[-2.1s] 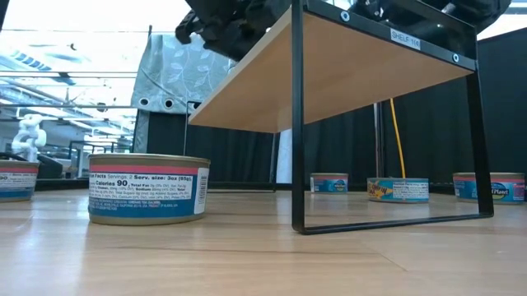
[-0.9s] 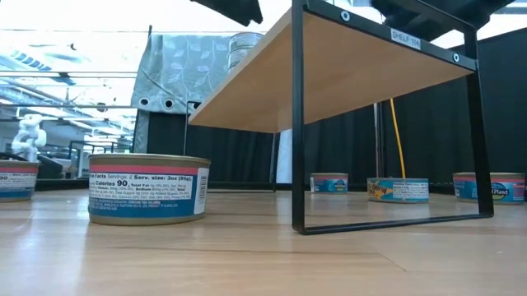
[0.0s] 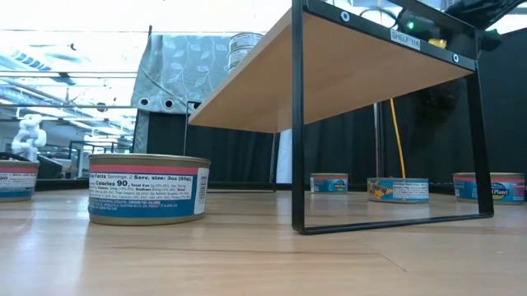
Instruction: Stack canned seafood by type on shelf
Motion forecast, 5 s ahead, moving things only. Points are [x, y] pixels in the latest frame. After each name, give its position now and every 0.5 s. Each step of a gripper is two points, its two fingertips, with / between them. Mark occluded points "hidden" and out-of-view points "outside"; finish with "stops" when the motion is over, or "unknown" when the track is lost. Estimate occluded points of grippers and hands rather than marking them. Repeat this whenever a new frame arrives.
teal can with yellow logo: [398, 190] [398, 190] [396, 190] [395, 189] [415, 176] [425, 173] [417, 183] [416, 186] [431, 177] [449, 172] [450, 178]
robot's left gripper: outside outside [160, 2]/outside [161, 2]/outside outside outside outside outside outside stops
robot's right gripper: [412, 161]/[412, 161] [431, 168]/[431, 168] [423, 176]/[423, 176] [427, 188]/[427, 188] [445, 199]/[445, 199] [453, 194]/[453, 194] [449, 154]/[448, 155] [438, 175]/[438, 175] [441, 186]/[441, 186] [466, 193]/[466, 193] [476, 207]/[476, 207]

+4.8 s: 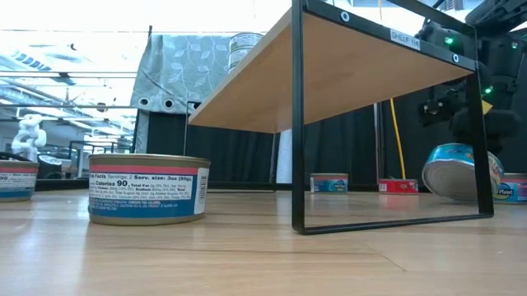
teal can with yellow logo: [462, 173] [432, 186] [430, 187] [428, 188] [427, 188] [435, 181] [442, 174] [440, 174] [438, 174] [439, 173] [443, 173]
wooden shelf with black frame: [334, 95] [334, 95] [334, 95] [334, 95] [334, 95] [334, 95] [334, 95] [330, 94] [325, 92] stops
robot's right gripper: [467, 194]/[467, 194] [474, 206]/[474, 206] [437, 174]/[437, 174] [435, 177]/[435, 177] [440, 183]/[440, 183] [442, 188]/[442, 188] [461, 210]/[461, 210] [493, 204]/[493, 204] [502, 137]/[484, 134] [459, 127]/[414, 119] [456, 156]/[408, 150]

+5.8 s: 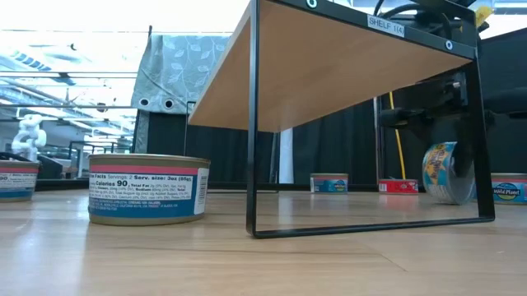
teal can with yellow logo: [450, 173] [436, 104] hidden hidden hidden hidden hidden hidden hidden hidden hidden
robot's left gripper: outside outside outside [178, 15]/[184, 17] [171, 22]/[175, 26] [171, 23]/[175, 27] [169, 25]/[173, 29] [169, 26]/[173, 30] [169, 26]/[173, 30] [129, 13]/[132, 12] outside
robot's right gripper: [459, 182]/[440, 181] [435, 106]/[422, 108] outside outside/[272, 13] [256, 40]/[261, 53] [256, 51]/[261, 64] [257, 56]/[266, 76] [255, 54]/[271, 84] [254, 54]/[271, 82] [302, 26]/[309, 51] [369, 51]/[366, 65]

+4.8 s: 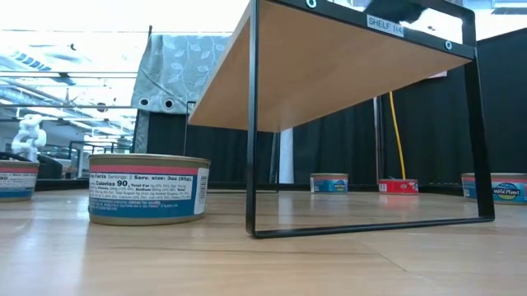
robot's right gripper: [352, 36]/[350, 55] [373, 60]/[372, 68] [370, 58]/[370, 59] [372, 56]/[371, 56] [372, 56]/[371, 56] [372, 56]/[371, 57] [372, 56]/[371, 57] [372, 57]/[372, 57] [372, 58]/[372, 58] [376, 59]/[376, 60] [381, 64]/[381, 64]

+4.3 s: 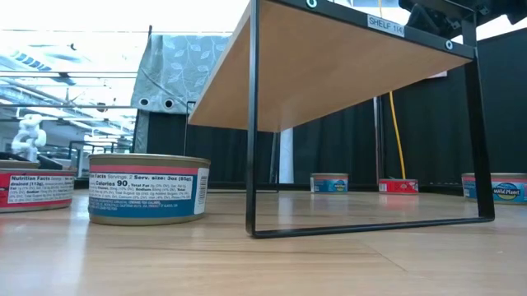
red tuna can: [21, 190] [21, 190] [21, 190] [23, 190] [39, 190] stops
robot's left gripper: outside outside outside outside outside outside [258, 3]/outside [260, 38]/[271, 25] [252, 51]/[268, 34] [244, 56]/[267, 33] [215, 43]/[237, 18]
robot's right gripper: [374, 60]/[373, 61] [381, 63]/[380, 63] [381, 64]/[381, 64] [381, 64]/[381, 64] [380, 62]/[379, 63] [369, 37]/[368, 38] [375, 31]/[374, 32] [377, 32]/[376, 32] [378, 35]/[378, 36] [380, 38]/[379, 39] [382, 54]/[381, 55]

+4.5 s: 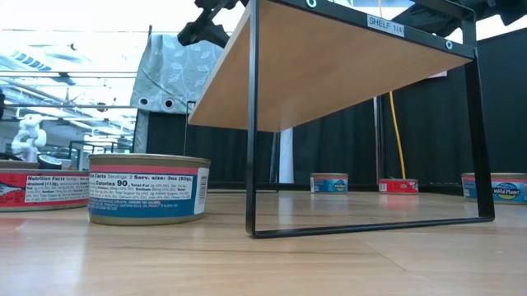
red tuna can: [399, 187] [399, 187] [399, 187] [399, 187] [399, 187] [399, 187] [399, 187] [399, 187] [400, 185] [407, 182] [416, 178]
robot's left gripper: [244, 56]/[267, 33] [215, 43]/[237, 18] [186, 11]/outside [168, 27]/[186, 10] [134, 29]/[151, 20] [134, 29]/[151, 21] [134, 30]/[151, 21] [132, 29]/[149, 20] [132, 29]/[149, 20] [131, 28]/[147, 19] [126, 25]/[141, 14]
robot's right gripper: [380, 38]/[379, 39] [382, 54]/[381, 55] [360, 107]/[360, 107] [363, 139]/[363, 139] [392, 157]/[392, 157] [397, 177]/[397, 177] [397, 182]/[397, 182] [396, 178]/[396, 178] [397, 183]/[397, 183] [398, 188]/[398, 188] [397, 150]/[401, 149]

